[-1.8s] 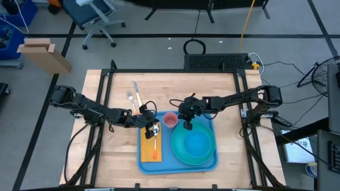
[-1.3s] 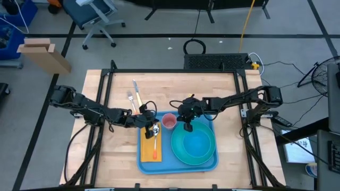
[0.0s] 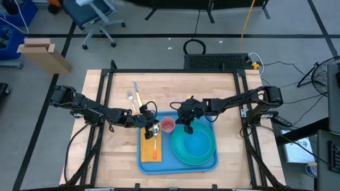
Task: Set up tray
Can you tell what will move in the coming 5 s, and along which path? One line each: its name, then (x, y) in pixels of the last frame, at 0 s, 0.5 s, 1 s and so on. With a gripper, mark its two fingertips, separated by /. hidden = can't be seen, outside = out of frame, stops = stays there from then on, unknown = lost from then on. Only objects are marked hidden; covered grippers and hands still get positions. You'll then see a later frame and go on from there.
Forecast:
robot's left gripper: (159, 121)/(160, 122) (159, 121)/(159, 122) (144, 109)/(145, 110) (135, 103)/(135, 104) (141, 121)/(141, 121) (136, 108)/(136, 109) (136, 102)/(137, 103) (139, 97)/(147, 100) (138, 100)/(146, 102) (137, 100)/(143, 101) (139, 99)/(141, 100)
robot's right gripper: (175, 123)/(175, 123) (175, 124)/(175, 124) (179, 113)/(179, 113) (185, 112)/(185, 111) (188, 107)/(188, 107) (187, 105)/(187, 105) (189, 99)/(189, 99) (192, 89)/(192, 89) (194, 92)/(195, 92) stops

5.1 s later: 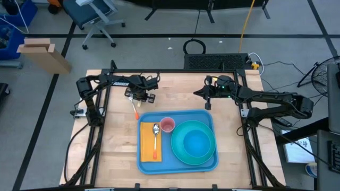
knife with cream handle: (140, 93) hidden (150, 112) (149, 123) (149, 136) (150, 134) (154, 133) (151, 136) stops
robot's left gripper: (139, 99)/(141, 100) (140, 98)/(142, 99) (145, 121)/(147, 122) (150, 138)/(152, 139) (148, 149)/(150, 149) (150, 150)/(153, 150) (150, 146)/(153, 146) (148, 148)/(151, 148) stops
robot's right gripper: (193, 93)/(193, 93) (194, 93)/(194, 93) (194, 95)/(194, 94) (194, 103)/(194, 102) stops

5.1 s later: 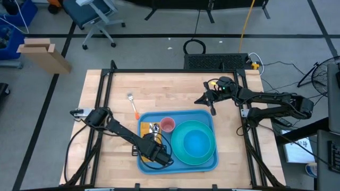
robot's left gripper: (149, 150)/(153, 150) (147, 148)/(157, 149) (146, 148)/(153, 149) (147, 151)/(149, 152) (152, 157)/(152, 157) (150, 160)/(150, 161) (145, 160)/(145, 161) (145, 158)/(146, 159) (146, 159)/(147, 163) (143, 153)/(145, 162) (145, 154)/(145, 164)

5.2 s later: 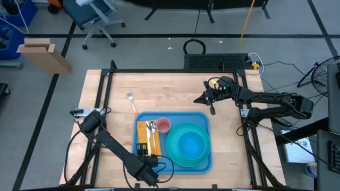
robot's left gripper: (144, 154)/(144, 163) (142, 152)/(142, 161) (142, 156)/(142, 160) (141, 157)/(141, 158) (138, 156)/(138, 157) (137, 156)/(138, 160) (141, 138)/(145, 143) (148, 109)/(151, 110) (138, 102)/(144, 102) (132, 106)/(140, 105) (132, 108)/(138, 107)

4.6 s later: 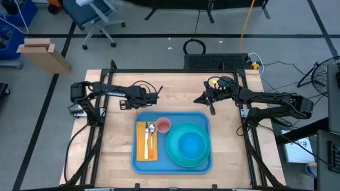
fork with orange handle: (133, 105) (133, 105) (135, 105) (136, 104) (138, 104) (139, 103) (140, 103) (140, 103) (140, 102) (140, 102) (135, 121)
robot's left gripper: (131, 106)/(139, 105) (131, 108)/(137, 107) (133, 107)/(137, 107) (133, 103)/(138, 103) (133, 106)/(137, 106) (138, 101)/(142, 102) (139, 100)/(143, 100) (137, 102)/(141, 103) (141, 101)/(142, 101) (142, 95)/(142, 95) (135, 115)/(136, 115)

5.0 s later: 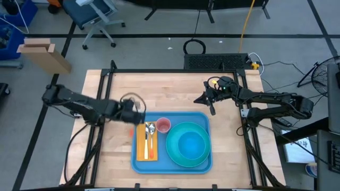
fork with orange handle: (135, 121) (137, 132) (138, 144) (140, 142) stops
robot's left gripper: (135, 115)/(136, 115) (153, 136)/(153, 136) (143, 141)/(143, 141) (139, 138)/(140, 138) (140, 139)/(140, 139) (137, 139)/(142, 139) (148, 126)/(151, 129) (164, 130)/(164, 130) (147, 116)/(147, 116) (141, 111)/(141, 111) (137, 112)/(137, 112)
robot's right gripper: (193, 101)/(193, 101) (193, 101)/(193, 101) (193, 101)/(193, 101) (193, 101)/(193, 101) (193, 101)/(193, 101) (193, 101)/(193, 101) (194, 104)/(194, 104) (202, 103)/(202, 103) (212, 110)/(212, 110) (211, 109)/(211, 109) (212, 106)/(212, 106)

